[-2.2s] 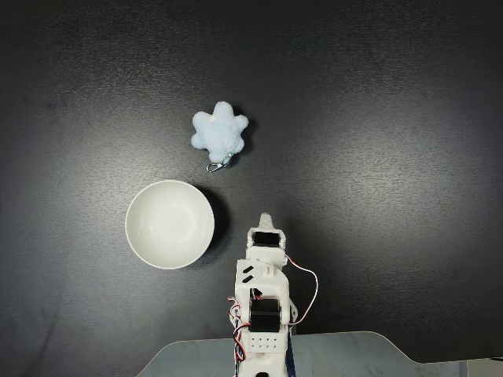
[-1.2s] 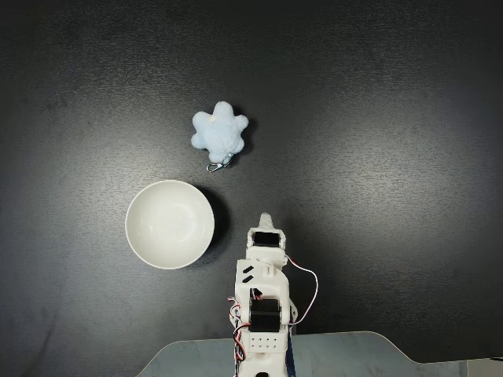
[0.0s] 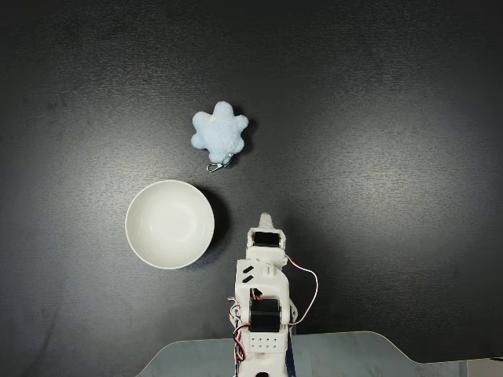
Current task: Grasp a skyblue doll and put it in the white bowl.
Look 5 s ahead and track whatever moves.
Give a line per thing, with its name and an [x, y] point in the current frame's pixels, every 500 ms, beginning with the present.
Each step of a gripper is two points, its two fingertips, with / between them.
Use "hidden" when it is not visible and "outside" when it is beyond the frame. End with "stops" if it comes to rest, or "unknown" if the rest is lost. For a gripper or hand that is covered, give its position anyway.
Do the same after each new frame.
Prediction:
white robot gripper: [266, 214]/[266, 218] [266, 213]/[266, 217] [264, 206]/[264, 210] [263, 184]/[263, 188] [263, 155]/[263, 159] [308, 184]/[307, 189] [283, 177]/[284, 181] [228, 168]/[232, 172] [210, 160]/[221, 173] [177, 123]/[221, 168] [175, 119]/[226, 161]

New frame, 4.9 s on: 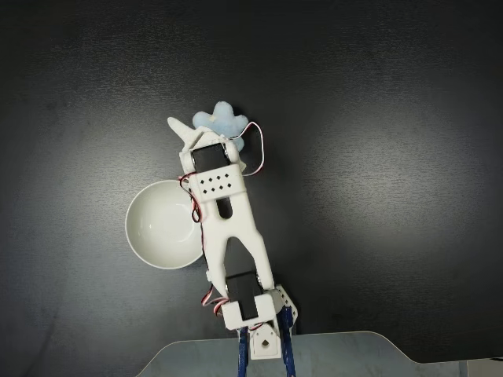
sky-blue plush doll: [220, 134] [220, 134] [220, 134] [221, 135] [221, 135] [215, 141] [208, 147] [201, 154] [187, 189] [172, 231] [150, 250]
white robot gripper: [171, 119]/[223, 163] [187, 117]/[230, 156] [199, 112]/[233, 152] [208, 121]/[234, 150] [210, 124]/[233, 150] [205, 130]/[228, 155] [197, 136]/[221, 162] [190, 143]/[214, 169] [175, 179]/[201, 202] [158, 223]/[186, 242] [136, 245]/[166, 260]

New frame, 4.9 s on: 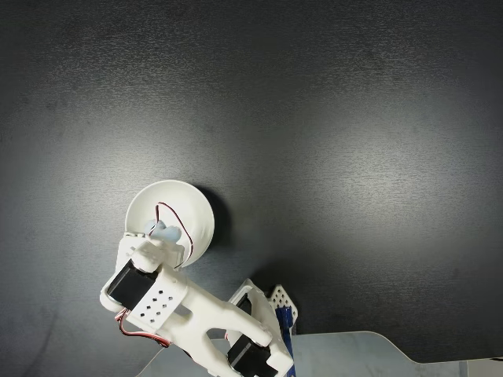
sky-blue plush doll: [152, 250] [145, 253] [136, 253] [137, 241] [138, 230] [138, 218] [152, 218] [166, 217] [178, 216] stops
white robot gripper: [137, 244]/[167, 259] [130, 247]/[162, 262] [121, 247]/[152, 262] [122, 236]/[153, 251] [123, 224]/[154, 240] [124, 212]/[154, 229] [154, 181]/[188, 212] [184, 150]/[223, 195] [215, 133]/[252, 181] [252, 172]/[260, 185] [261, 209]/[261, 213]

